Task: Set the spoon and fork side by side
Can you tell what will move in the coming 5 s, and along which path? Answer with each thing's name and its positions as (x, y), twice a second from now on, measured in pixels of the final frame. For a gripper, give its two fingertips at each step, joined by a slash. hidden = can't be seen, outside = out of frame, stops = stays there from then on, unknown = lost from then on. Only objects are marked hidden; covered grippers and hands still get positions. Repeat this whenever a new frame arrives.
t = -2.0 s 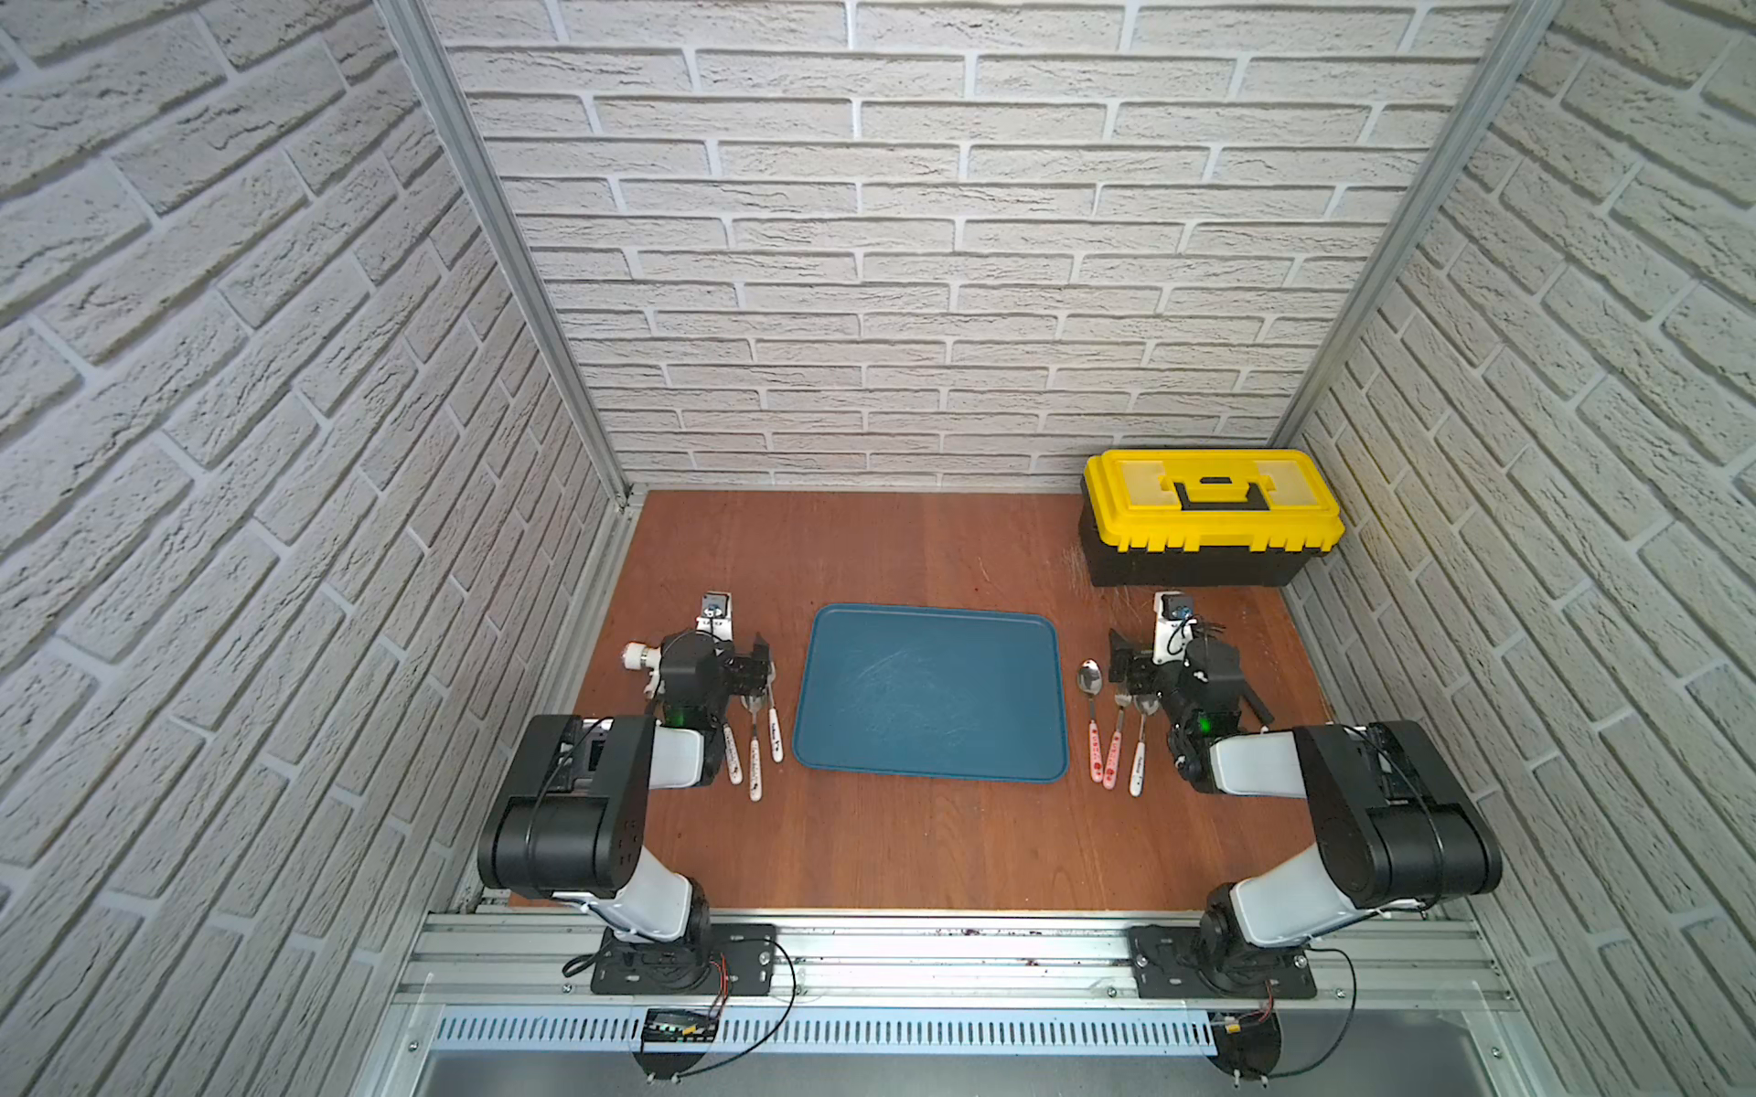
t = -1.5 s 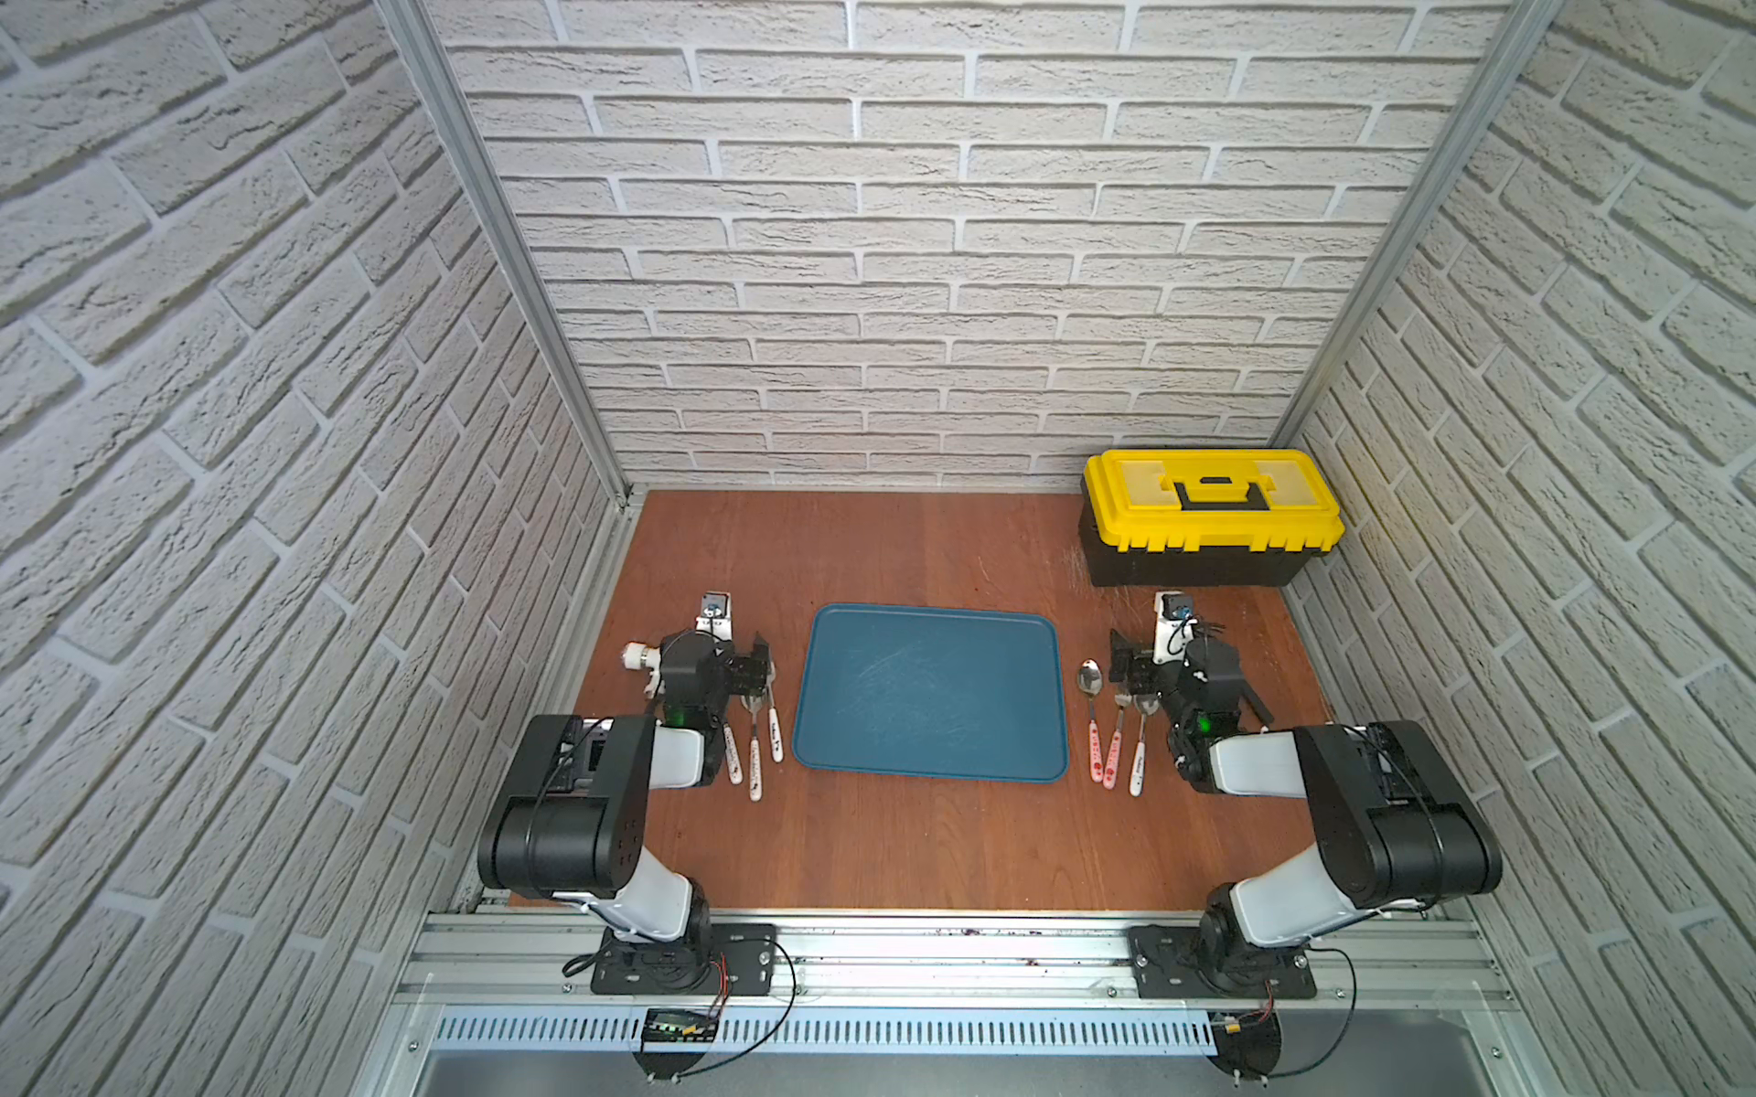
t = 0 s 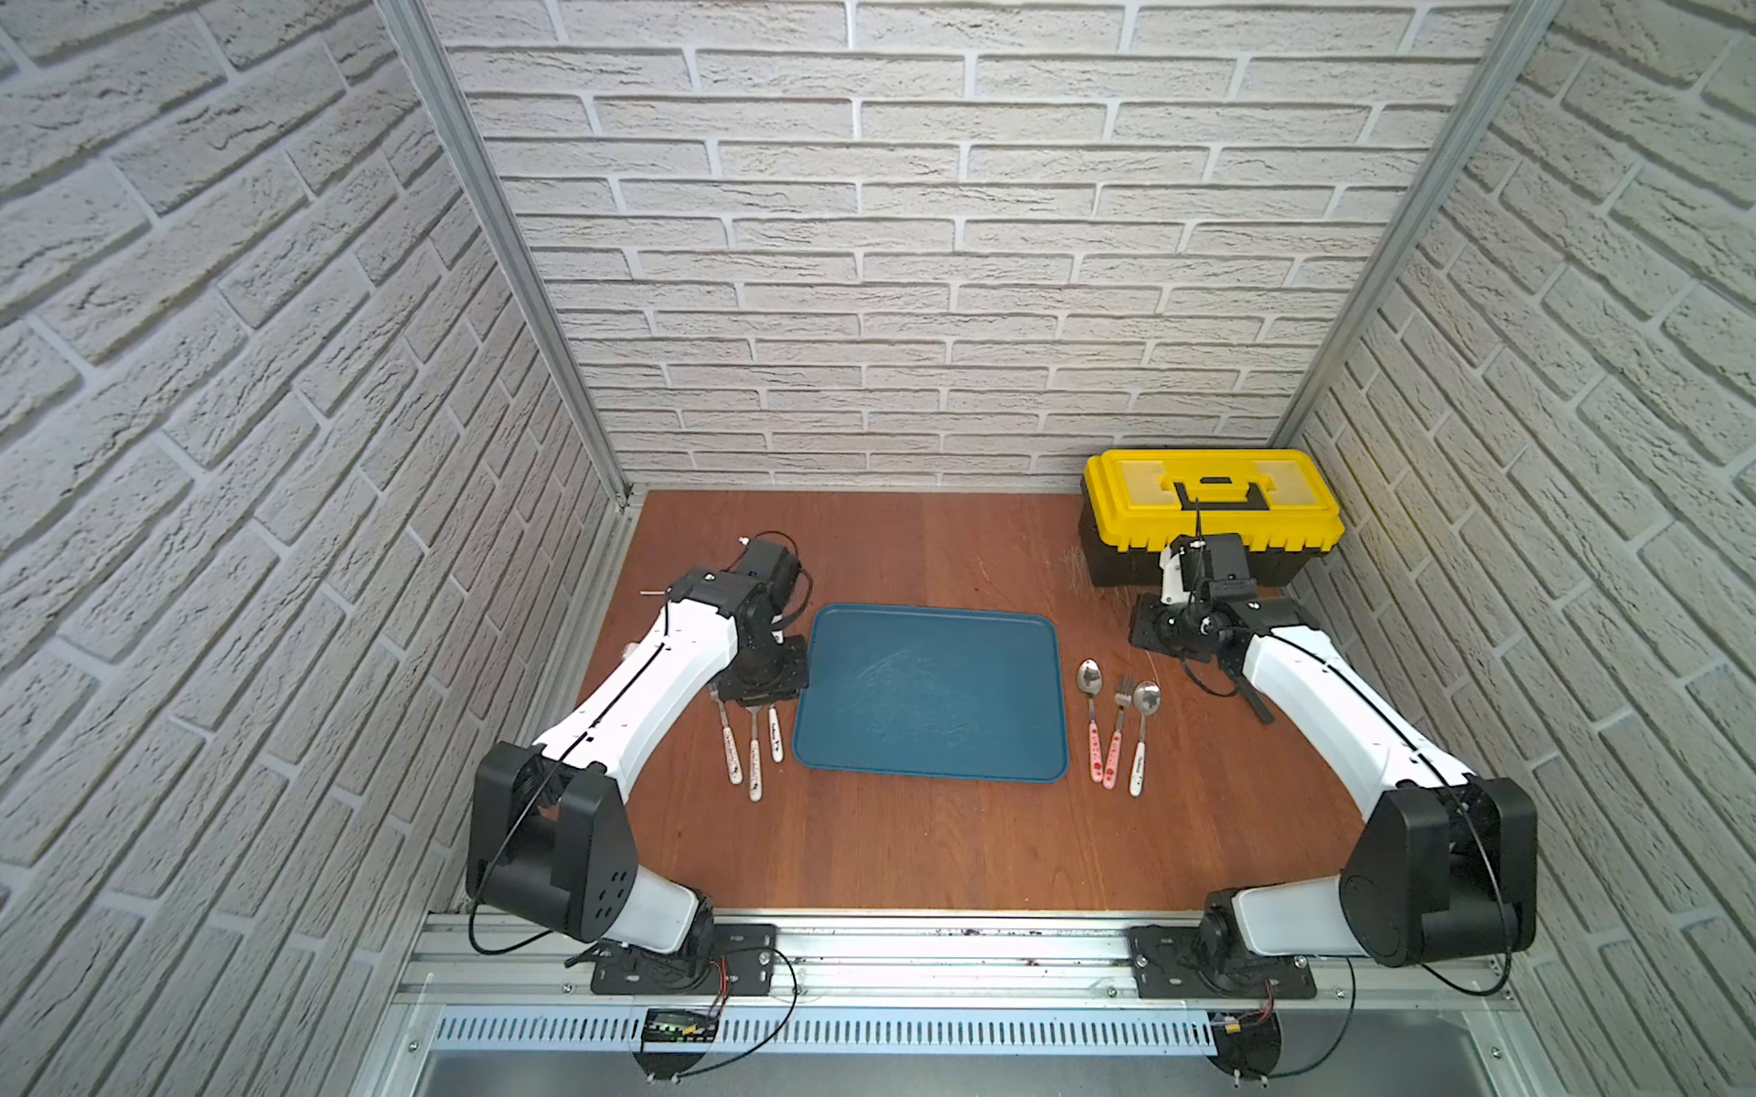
white-handled fork: (727, 730) (727, 730) (727, 730) (727, 730) (721, 731) (744, 723) (785, 709) (826, 694) (845, 691) stops
robot's left gripper: (771, 699)/(792, 695) (757, 728)/(779, 721) (716, 763)/(737, 752) (721, 763)/(742, 753) (724, 766)/(735, 761) (728, 745)/(739, 742) (820, 696)/(831, 696) (838, 717)/(848, 717) (842, 722)/(853, 722) (838, 731)/(853, 731) (822, 714)/(850, 715)

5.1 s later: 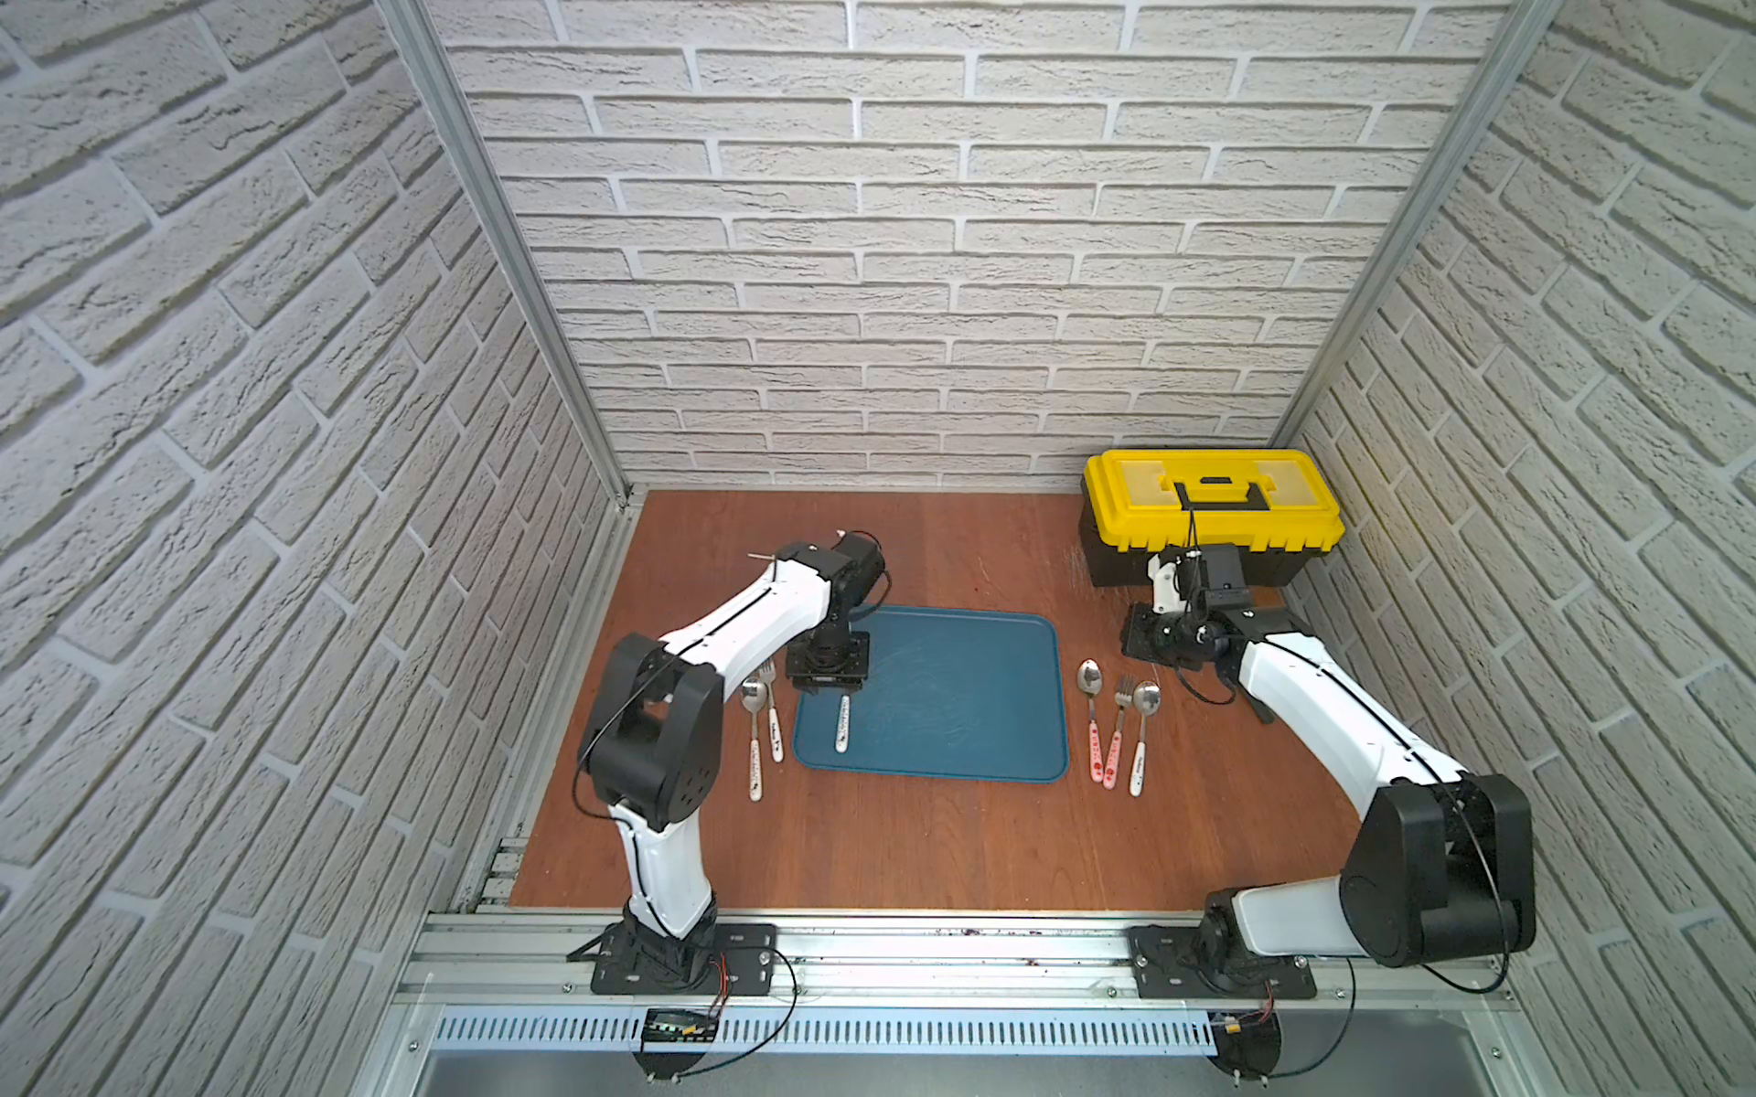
white-handled spoon: (755, 740) (755, 740) (754, 740) (756, 737) (779, 717) (801, 697) (823, 687) (842, 689) (861, 692) stops
robot's left gripper: (815, 693)/(845, 693) (734, 774)/(769, 765) (747, 779)/(776, 768) (748, 790)/(765, 782) (749, 790)/(760, 785) (762, 759)/(774, 755) (845, 730)/(856, 729) (871, 727)/(883, 727) (864, 747)/(874, 747) stops

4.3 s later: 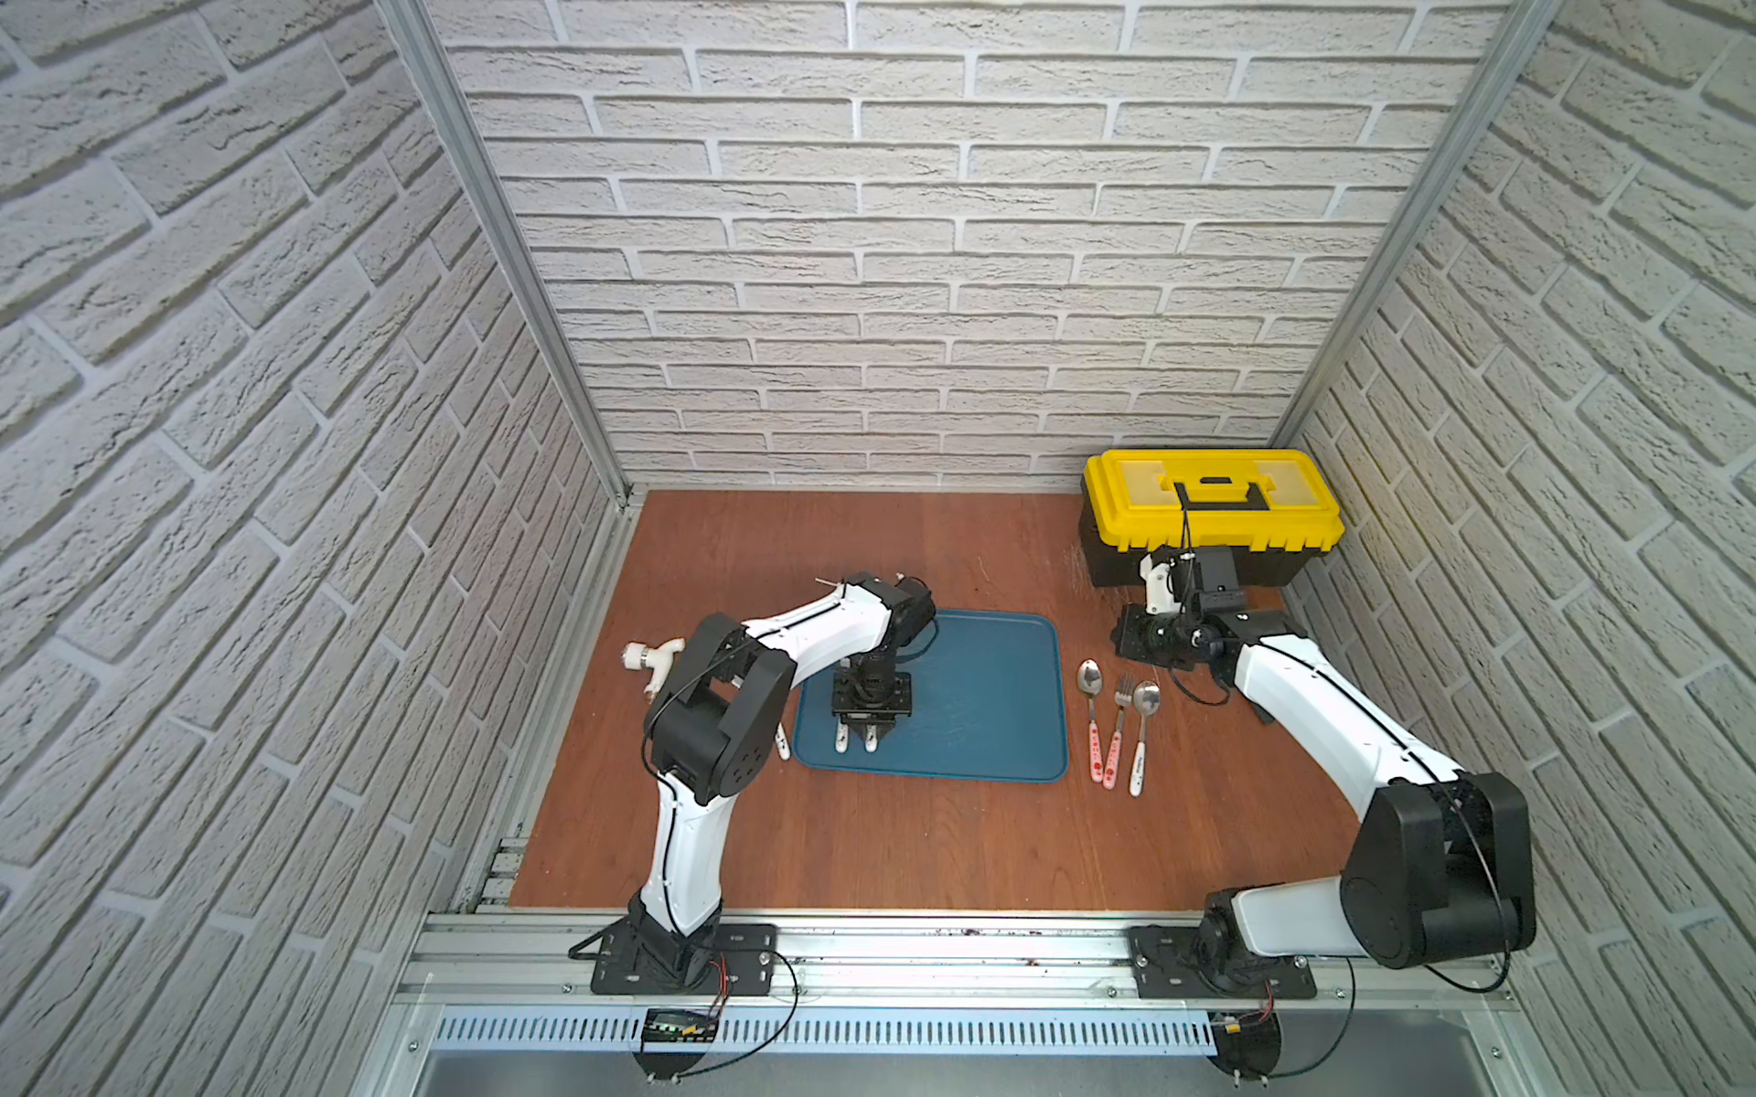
white-handled fork: (774, 710) (774, 710) (774, 710) (774, 710) (774, 710) (774, 710) (774, 710) (771, 712) (766, 714) (766, 712) (803, 682)
robot's left gripper: (867, 740)/(879, 740) (868, 739)/(879, 739) (861, 743)/(879, 742) (866, 715)/(888, 716) (754, 738)/(778, 729) (771, 722)/(794, 712) (772, 738)/(790, 729) (771, 743)/(786, 736) (769, 743)/(779, 739) (770, 740)/(779, 736) (800, 710)/(810, 708)

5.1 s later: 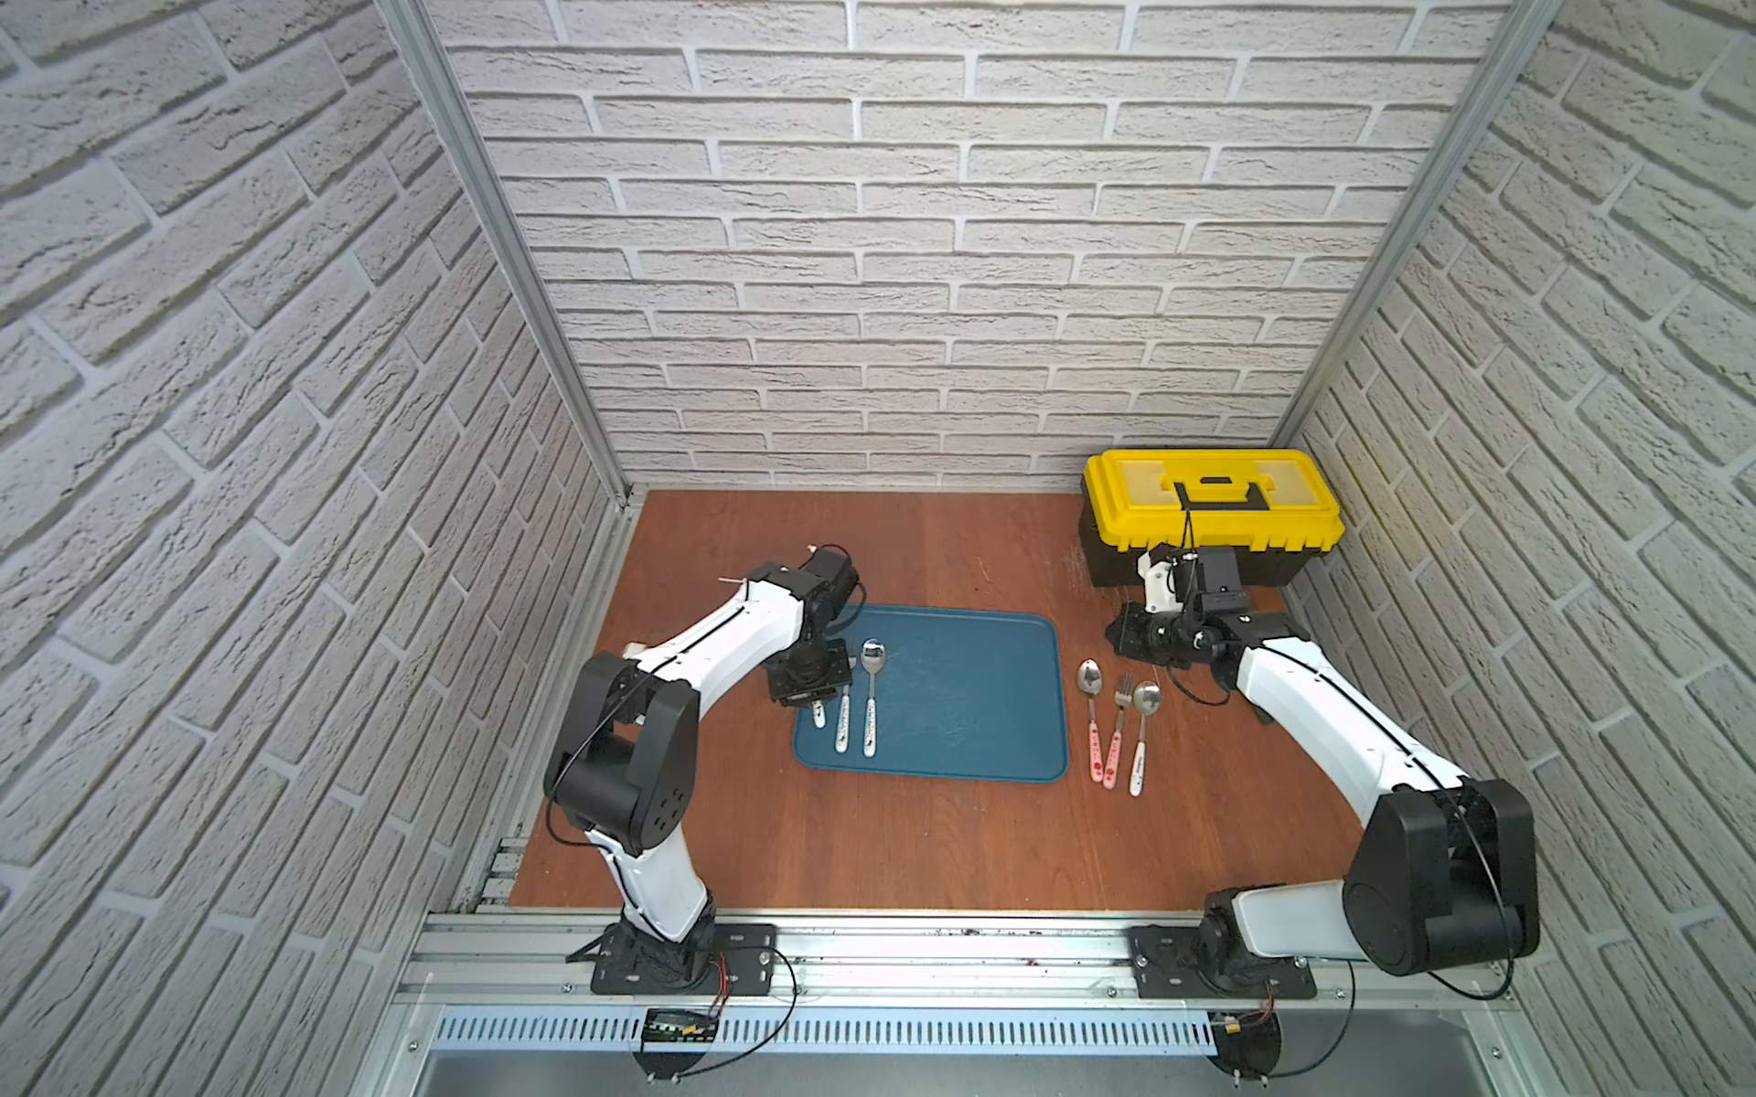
white-handled fork: (812, 675) (897, 675) (907, 688) (908, 702) stops
robot's left gripper: (814, 705)/(824, 703) (894, 704)/(904, 704) (907, 721)/(917, 721) (902, 737)/(912, 738) (902, 738)/(912, 738) (908, 732)/(918, 732) (907, 736)/(919, 736) (901, 736)/(924, 736) (868, 677)/(902, 676) (837, 683)/(870, 683) (831, 695)/(863, 693)
robot's right gripper: (1106, 633)/(1115, 635) (1106, 633)/(1115, 635) (1106, 633)/(1115, 635) (1106, 633)/(1115, 635) (1107, 632)/(1116, 634) (1107, 632)/(1116, 634) (1106, 631)/(1116, 634) (1106, 631)/(1118, 634) (1121, 673)/(1140, 680) (1141, 743)/(1159, 750) (1138, 757)/(1157, 765)

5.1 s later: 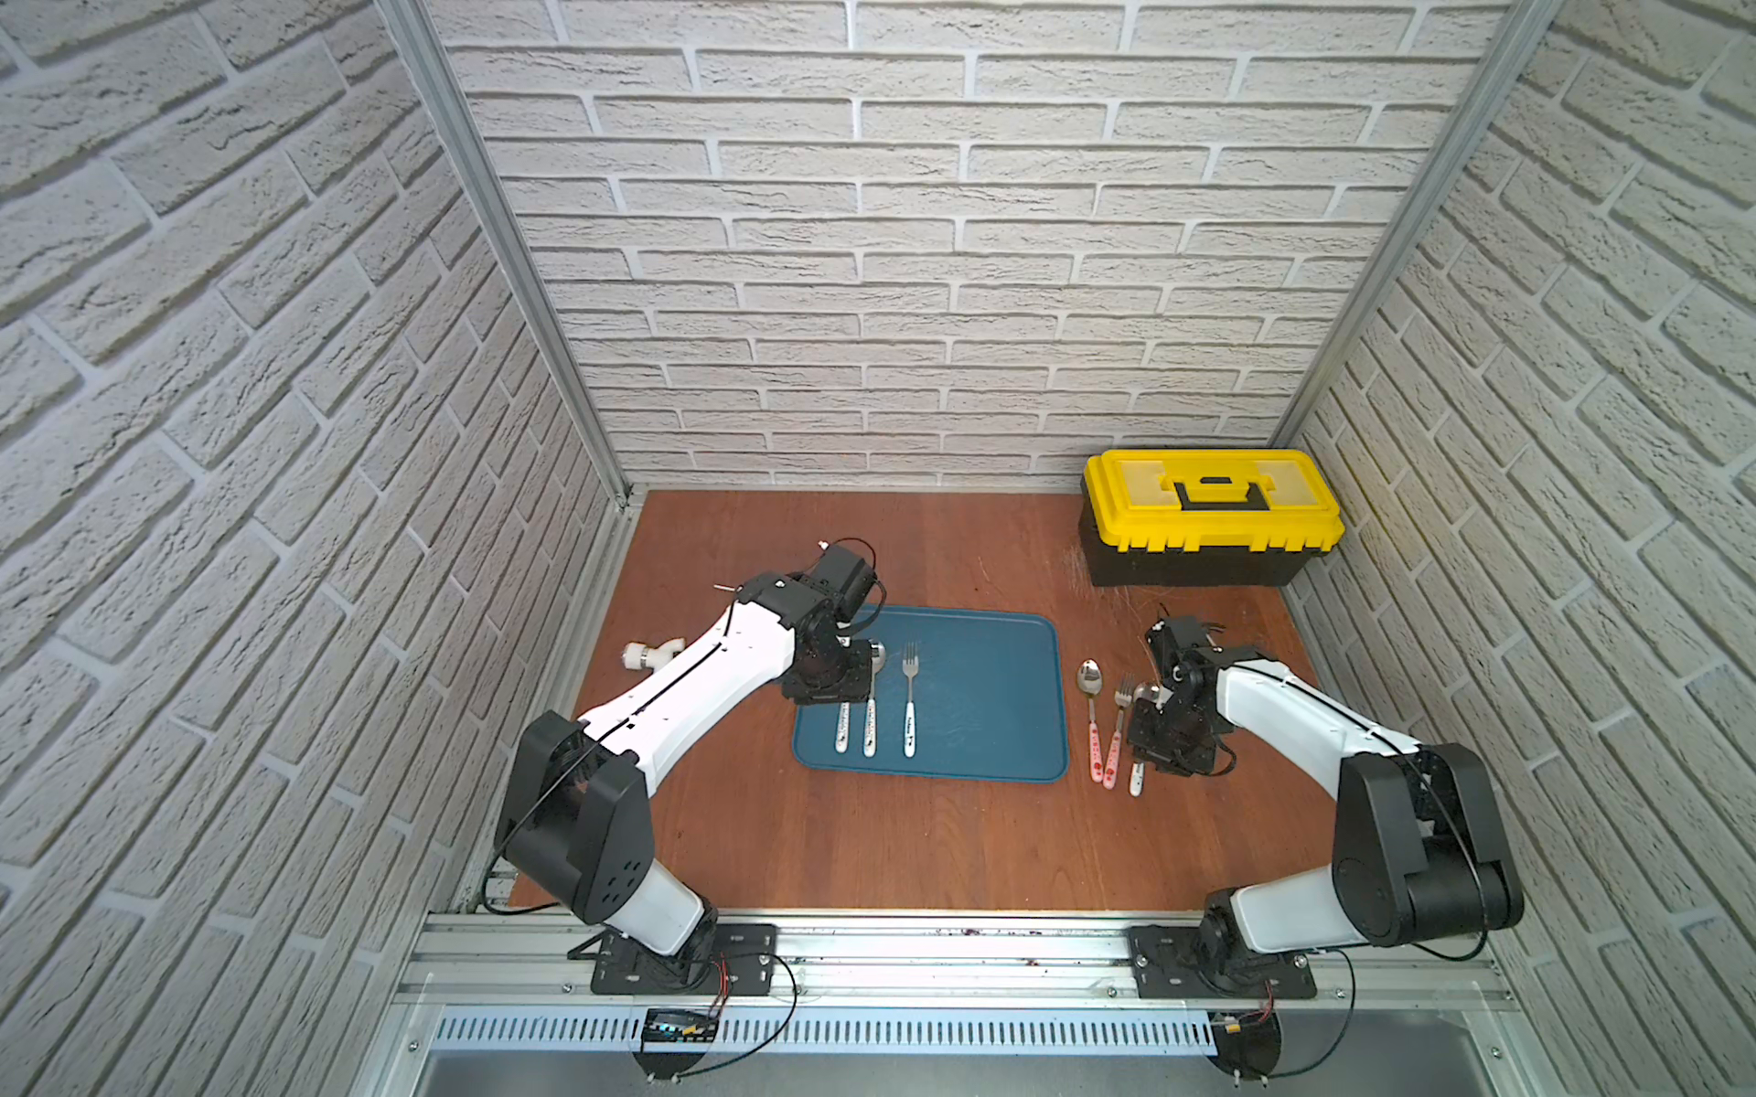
white-handled spoon: (1141, 740) (1141, 740) (1147, 743) (1108, 697) (1000, 693) (940, 693) stops
robot's left gripper: (832, 696)/(864, 695) (833, 700)/(864, 699) (832, 701)/(863, 699) (829, 698)/(859, 696) (790, 690)/(819, 683) stops
robot's right gripper: (1137, 760)/(1156, 768) (1128, 766)/(1146, 774) (1140, 772)/(1150, 776) (1099, 720)/(1109, 721) (965, 714)/(975, 713) (934, 723)/(944, 724) (932, 722)/(942, 724) (931, 727)/(940, 728) stops

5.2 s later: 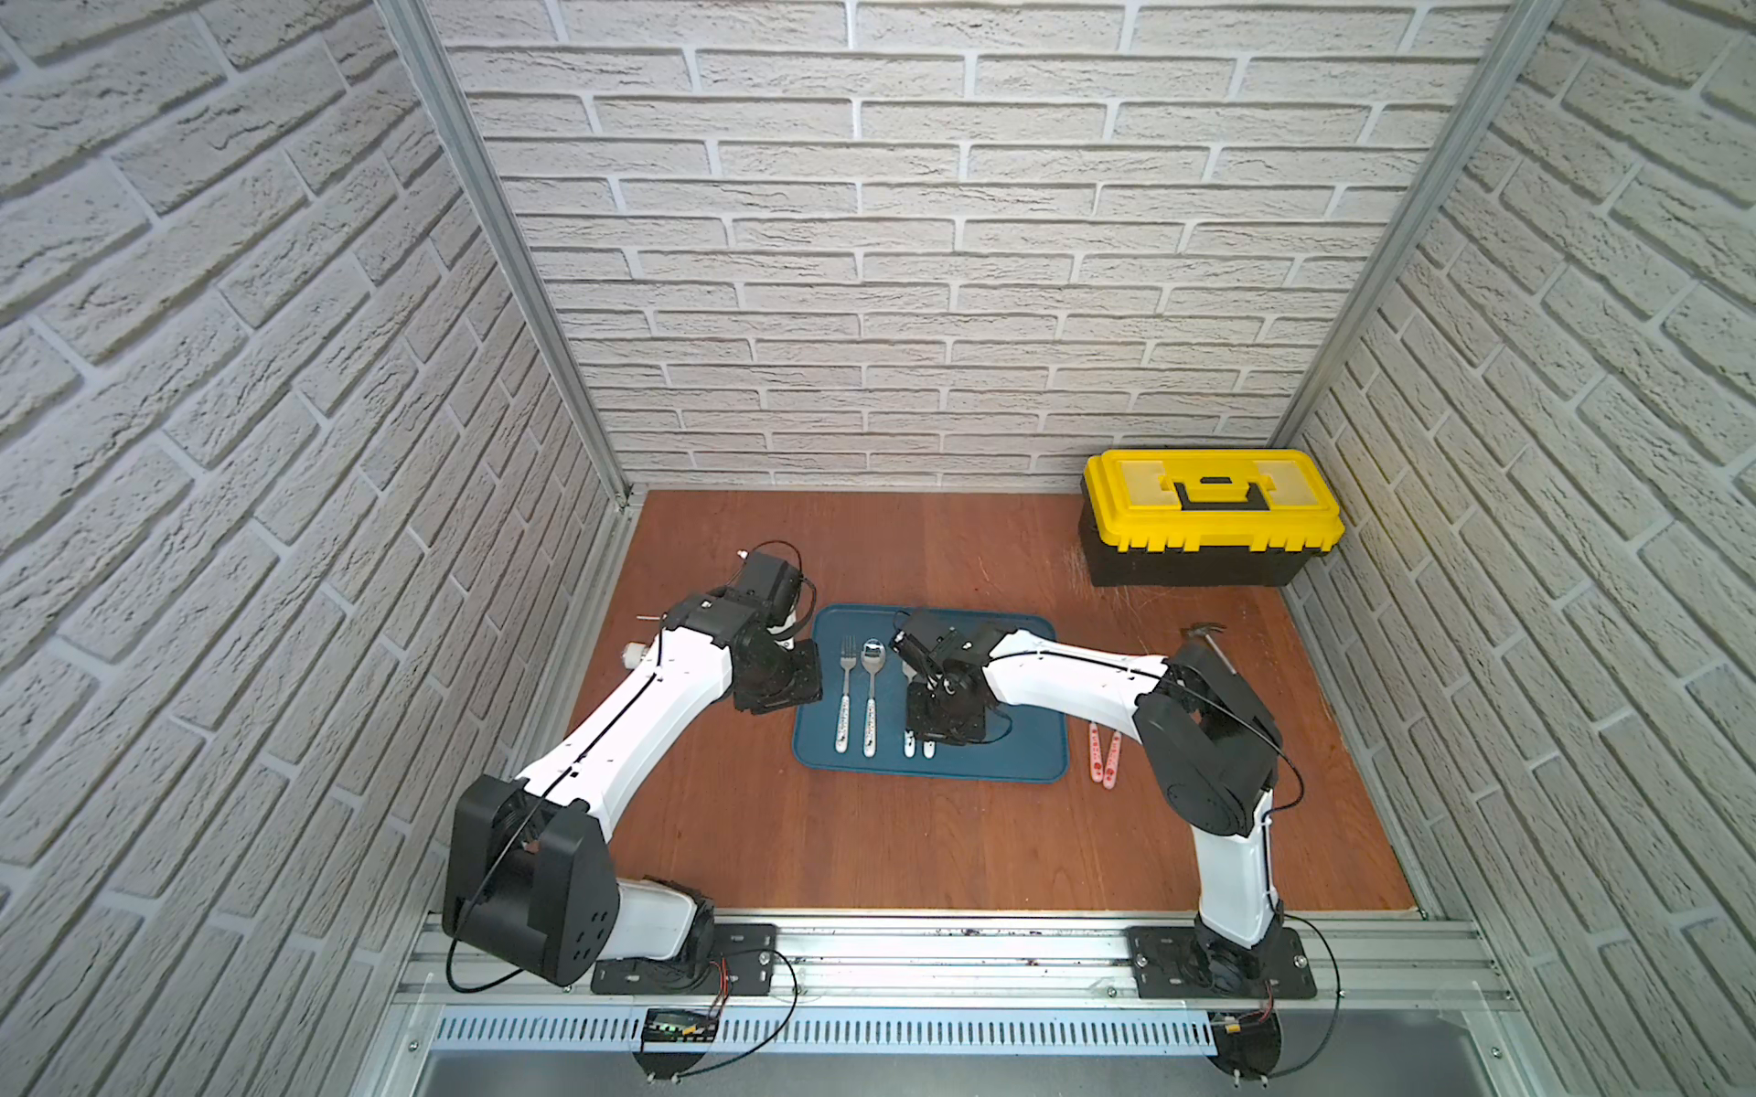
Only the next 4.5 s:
pink-handled fork: (1117, 735) (1117, 735) (1117, 735) (1117, 735) (1117, 735) (1120, 735) (1126, 735) (1122, 725) (1068, 705) (995, 701)
robot's left gripper: (791, 699)/(821, 692) (796, 697)/(827, 690) (891, 675)/(910, 675) (1030, 682)/(1059, 688) (887, 664)/(918, 663) (868, 680)/(899, 679) (865, 679)/(896, 677) (859, 684)/(890, 682) (851, 684)/(882, 682) (841, 682)/(872, 680)
robot's right gripper: (921, 736)/(936, 738) (935, 708)/(959, 710) (1037, 704)/(1060, 708) (1163, 722)/(1188, 736) (1114, 751)/(1135, 760) (1105, 766)/(1127, 775) (1112, 769)/(1124, 774) (1123, 758)/(1133, 762) (1049, 729)/(1060, 731) (976, 727)/(986, 728)

